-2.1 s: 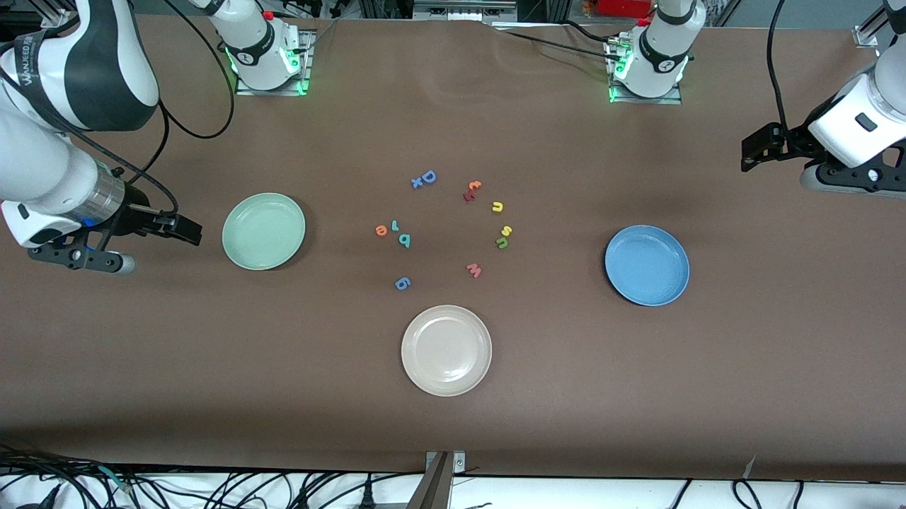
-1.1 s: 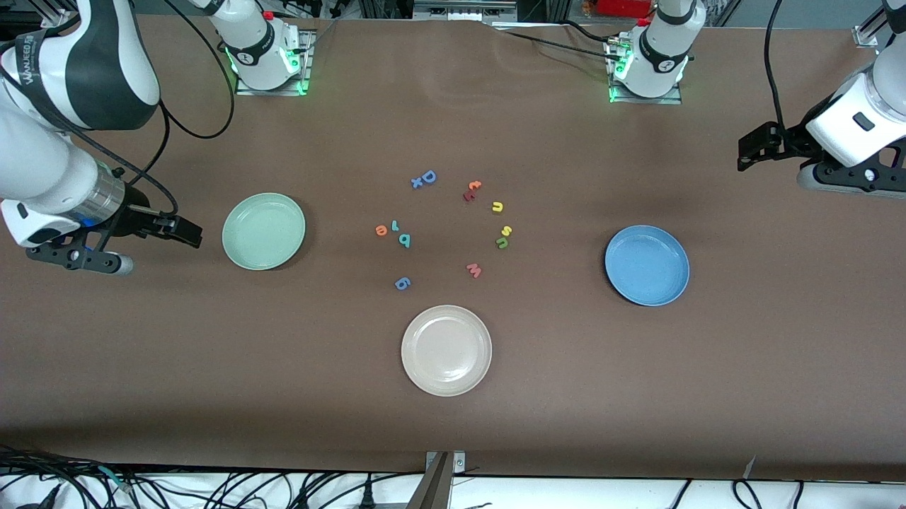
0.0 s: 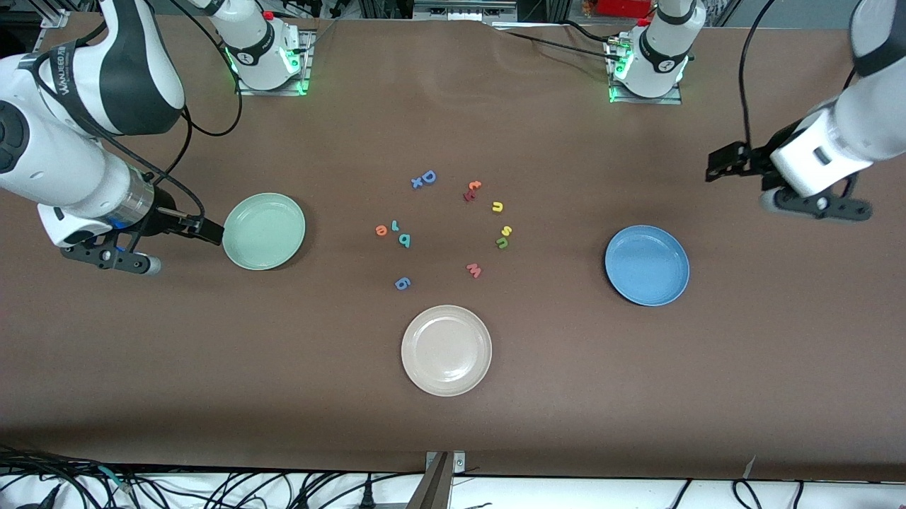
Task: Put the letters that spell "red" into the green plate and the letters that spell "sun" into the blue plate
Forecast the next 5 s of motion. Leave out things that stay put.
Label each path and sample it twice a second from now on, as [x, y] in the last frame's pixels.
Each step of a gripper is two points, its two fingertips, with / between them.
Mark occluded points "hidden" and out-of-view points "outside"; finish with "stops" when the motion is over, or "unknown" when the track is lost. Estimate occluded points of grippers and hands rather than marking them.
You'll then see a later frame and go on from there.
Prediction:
robot's left gripper: [707, 177]/[757, 185] [628, 221]/[672, 234] [548, 248]/[586, 261] [499, 232]/[535, 243] [497, 228]/[531, 237] [493, 225]/[522, 234] [496, 227]/[519, 234] [502, 229]/[510, 232] [530, 235]/[539, 237] [597, 265]/[606, 268] [625, 269]/[634, 273]
robot's right gripper: [172, 230]/[219, 240] [176, 228]/[221, 239] [206, 221]/[250, 235] [269, 211]/[306, 232] [323, 213]/[353, 239] [351, 211]/[378, 236] [362, 215]/[384, 237] [371, 219]/[392, 240] stops

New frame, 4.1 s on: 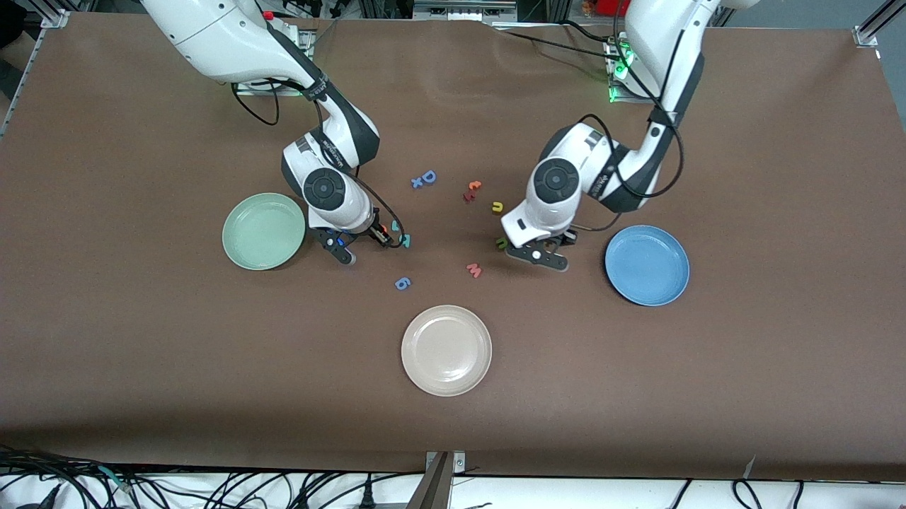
robot's left gripper: [536, 238]/[545, 241] [607, 267]/[616, 271] [624, 268]/[633, 272] [623, 268]/[640, 276] [613, 261]/[649, 278] [557, 242]/[593, 257] [495, 234]/[530, 246] [487, 235]/[519, 246] [490, 236]/[511, 244] [495, 242]/[506, 245] [531, 245]/[543, 249]
robot's right gripper: [367, 221]/[386, 239] [370, 222]/[388, 240] [374, 224]/[389, 238] [378, 228]/[386, 235] [374, 226]/[381, 233] [308, 226]/[318, 233] [241, 233]/[253, 238] [242, 235]/[253, 239] [235, 235]/[261, 244] [267, 218]/[302, 234] [313, 205]/[344, 227]

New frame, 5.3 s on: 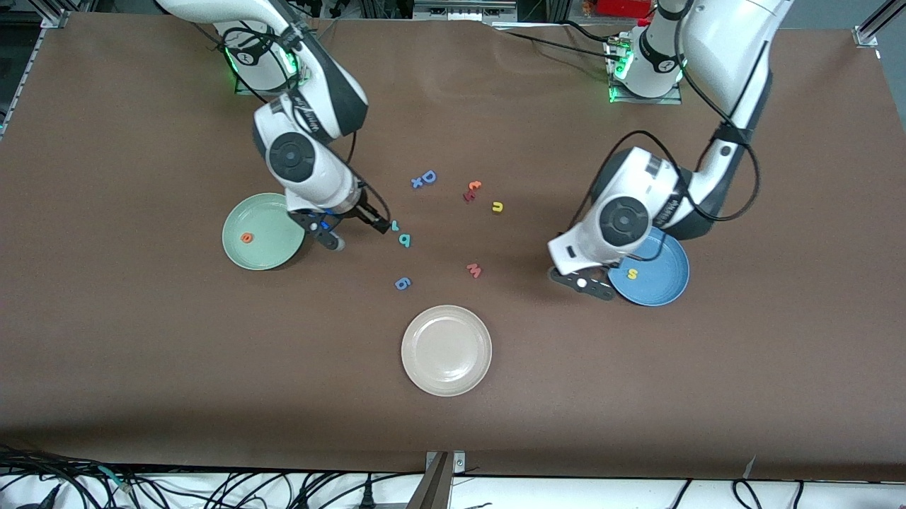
yellow letter u: [497, 206] [497, 206] [497, 206] [497, 206] hidden hidden hidden hidden hidden hidden [572, 240]
robot's left gripper: [571, 253]/[584, 257] [627, 253]/[639, 259] [642, 249]/[653, 254] [630, 242]/[661, 257] [576, 223]/[609, 240] [503, 207]/[534, 221] [487, 202]/[517, 212] [485, 201]/[510, 210] [491, 205]/[501, 209] [510, 212]/[520, 215] [569, 232]/[580, 237]
robot's right gripper: [353, 202]/[381, 225] [381, 211]/[408, 230] [383, 214]/[404, 227] [386, 220]/[405, 231] [390, 224]/[400, 229] [392, 225]/[398, 228] [390, 226]/[396, 230] [351, 229]/[357, 233] [271, 231]/[278, 234] [251, 231]/[258, 234] [254, 233]/[260, 235]

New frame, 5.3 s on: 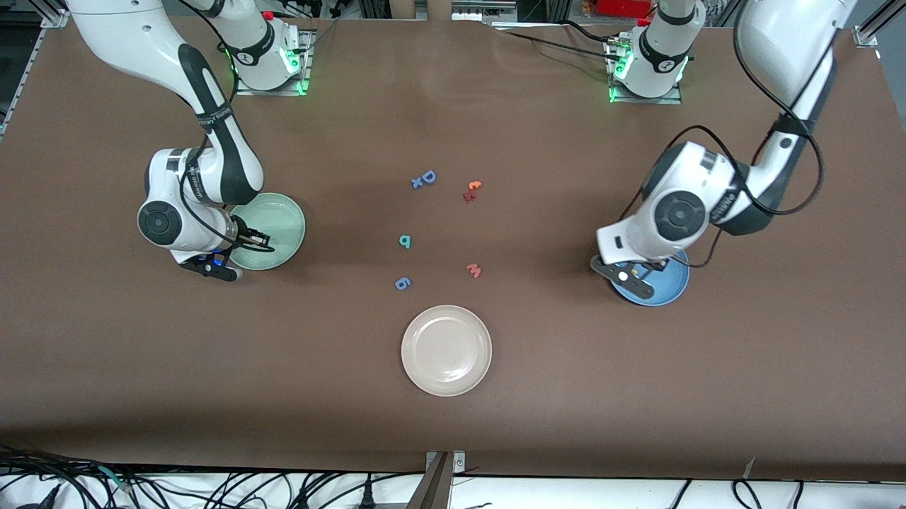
robot's left gripper: [617, 250]/[628, 256] [647, 273]/[657, 279] [643, 272]/[660, 284] [643, 263]/[676, 286] [663, 214]/[708, 237] [716, 186]/[771, 207] [739, 196]/[794, 210] [728, 184]/[786, 192] [729, 177]/[784, 184] stops
robot's right gripper: [249, 234]/[265, 238] [292, 229]/[326, 244] [368, 229]/[398, 247] [393, 231]/[418, 245] [395, 233]/[415, 244] [399, 235]/[412, 242] [401, 236]/[411, 242] [402, 237]/[410, 242] [371, 239]/[380, 244] [274, 236]/[286, 239] [270, 228]/[281, 230]

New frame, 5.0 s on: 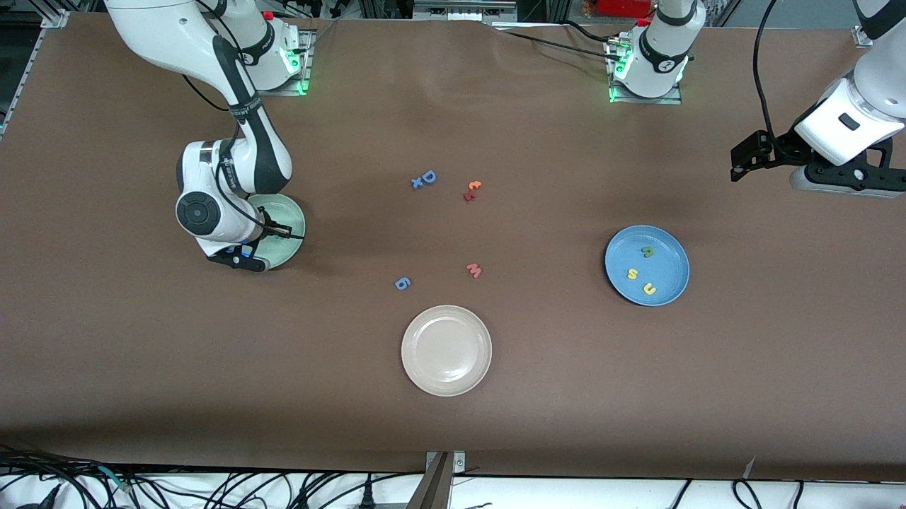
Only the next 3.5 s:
robot's right gripper: [270, 228]/[281, 231] [254, 231]/[280, 237] [208, 222]/[249, 232] [164, 210]/[211, 219] [126, 209]/[175, 217] [106, 206]/[160, 210] stops

